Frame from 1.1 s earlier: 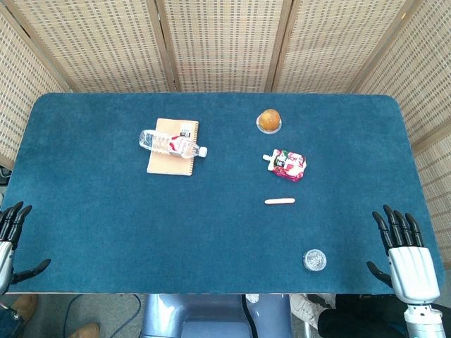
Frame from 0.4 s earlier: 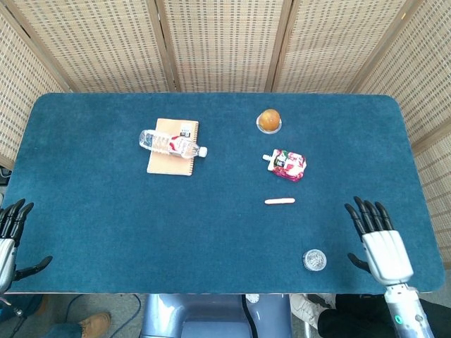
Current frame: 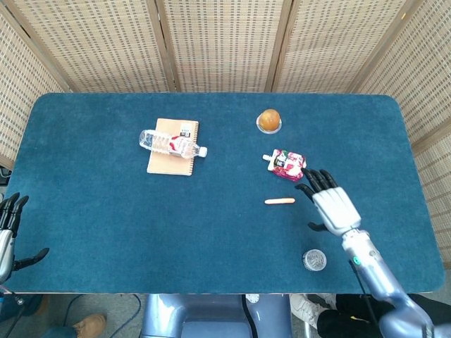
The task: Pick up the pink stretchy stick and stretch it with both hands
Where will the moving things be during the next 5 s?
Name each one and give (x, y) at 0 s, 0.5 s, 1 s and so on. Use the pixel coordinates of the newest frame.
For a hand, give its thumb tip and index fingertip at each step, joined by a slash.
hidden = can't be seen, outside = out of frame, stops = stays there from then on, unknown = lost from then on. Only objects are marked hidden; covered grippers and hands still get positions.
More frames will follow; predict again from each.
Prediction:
pink stretchy stick: (280, 201) (280, 201) (280, 201) (280, 201) (280, 201) (280, 201) (268, 203) (245, 199) (213, 194) (190, 198) (191, 200)
left robot hand: (49, 249)/(28, 196) (53, 248)/(35, 196) (54, 246)/(35, 195) (54, 246)/(35, 195) (54, 247)/(36, 196) (54, 247)/(37, 196) (53, 245)/(34, 193) (62, 237)/(52, 184) (92, 214)/(92, 166) (143, 205)/(155, 172) (168, 206)/(178, 186)
right robot hand: (309, 224)/(295, 187) (290, 211)/(283, 187) (288, 208)/(281, 191) (285, 208)/(279, 195) (284, 206)/(279, 198) (283, 204)/(280, 199) (271, 205)/(268, 200) (246, 203)/(244, 197) (213, 197)/(211, 190) (190, 201)/(189, 195) (191, 203)/(190, 197)

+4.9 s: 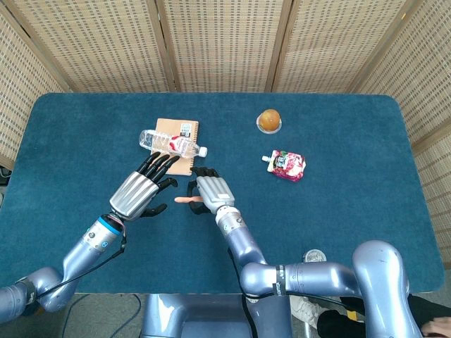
pink stretchy stick: (190, 199) (192, 201) (193, 202) (194, 202) (195, 203) (197, 202) (199, 201) (200, 196) (196, 190) (185, 180) (173, 174)
left robot hand: (166, 205)/(177, 185) (175, 207)/(184, 191) (184, 206)/(192, 197) (186, 206)/(192, 199) (188, 206)/(192, 200) (189, 204)/(192, 200) (189, 202)/(191, 198) (182, 195)/(184, 192) (162, 186)/(164, 183) (120, 172)/(122, 169) (68, 164)/(70, 160)
right robot hand: (191, 203)/(190, 196) (193, 204)/(191, 198) (193, 205)/(192, 199) (194, 205)/(193, 199) (195, 206)/(194, 199) (196, 206)/(194, 199) (198, 204)/(197, 198) (204, 201)/(203, 194) (215, 196)/(214, 189) (238, 190)/(237, 184) (269, 187)/(268, 182)

